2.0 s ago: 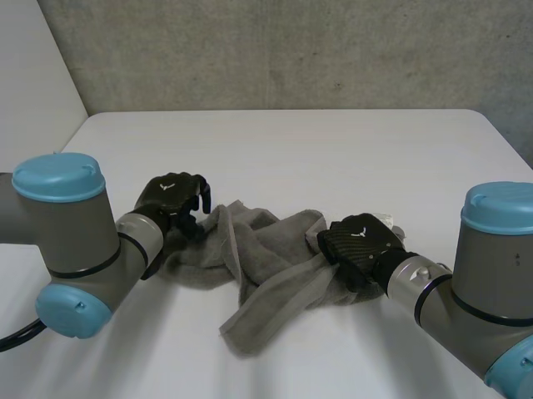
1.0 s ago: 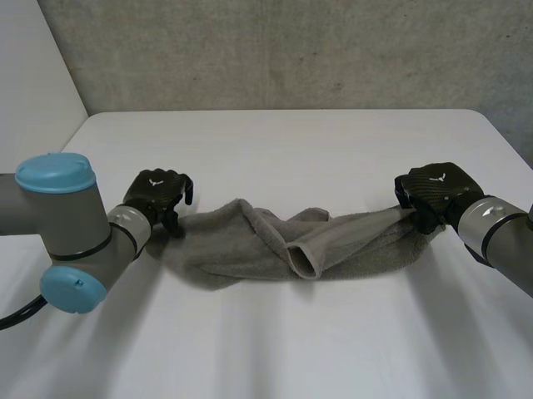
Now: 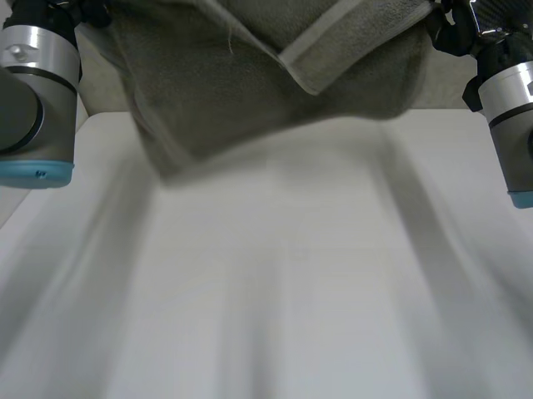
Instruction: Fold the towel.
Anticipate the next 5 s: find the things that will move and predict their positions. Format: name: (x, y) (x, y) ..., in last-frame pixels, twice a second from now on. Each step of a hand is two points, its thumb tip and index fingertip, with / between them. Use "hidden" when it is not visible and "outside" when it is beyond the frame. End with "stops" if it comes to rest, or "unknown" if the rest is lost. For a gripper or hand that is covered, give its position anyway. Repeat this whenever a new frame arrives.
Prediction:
gray towel: (258, 67) (273, 183) (281, 214) (281, 214) (284, 201) (296, 137) (256, 185) (263, 76) (267, 201) (271, 213) (272, 214)
left robot hand: (100, 22)/(107, 10) (143, 174)/(149, 147) (162, 230)/(170, 204) (158, 229)/(166, 202) (147, 210)/(156, 183) (90, 111)/(103, 79) (133, 158)/(146, 131) outside (157, 248)/(173, 217) (158, 280)/(184, 237) (134, 281)/(155, 241)
right robot hand: (441, 43)/(433, 17) (421, 174)/(399, 140) (426, 240)/(394, 181) (389, 291)/(347, 246) (366, 292)/(336, 263) outside (465, 160)/(441, 137) outside (449, 201)/(430, 175) (463, 226)/(446, 202) (467, 226)/(450, 202)

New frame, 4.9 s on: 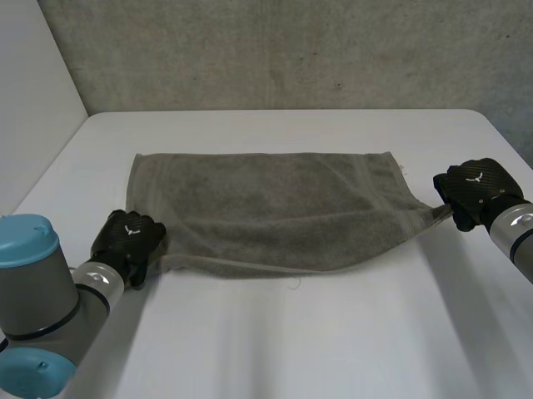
gray towel: (271, 213) (280, 216) (289, 220) (293, 226) (301, 212) (298, 214) (319, 216) (339, 219) (359, 224) (327, 227) (318, 227)
left robot hand: (137, 285)/(158, 245) (120, 264)/(140, 226) (102, 242)/(122, 207) (110, 221)/(127, 191) (166, 172)/(177, 145) (164, 188)/(179, 119) (166, 209)/(182, 135) (169, 229)/(185, 150) (168, 227)/(183, 143) (171, 202)/(183, 113) (236, 227)/(259, 145)
right robot hand: (463, 227)/(446, 203) (481, 221)/(463, 198) (498, 214)/(479, 193) (502, 207)/(484, 188) (458, 175)/(447, 148) (461, 183)/(452, 121) (487, 199)/(478, 150) (514, 216)/(504, 180) (493, 178)/(481, 148) (299, 229)/(280, 198) (357, 268)/(328, 209)

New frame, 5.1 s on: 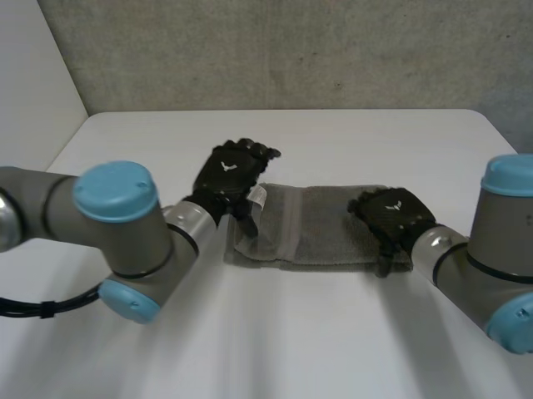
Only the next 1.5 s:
gray towel: (318, 227) (318, 227) (301, 230) (287, 233)
left robot hand: (252, 234)/(278, 154) (247, 254)/(266, 181) (225, 223)/(238, 143) (207, 199)/(217, 112)
right robot hand: (382, 273)/(351, 208) (401, 264)/(382, 234) (331, 268)/(302, 226) (274, 270)/(238, 219)

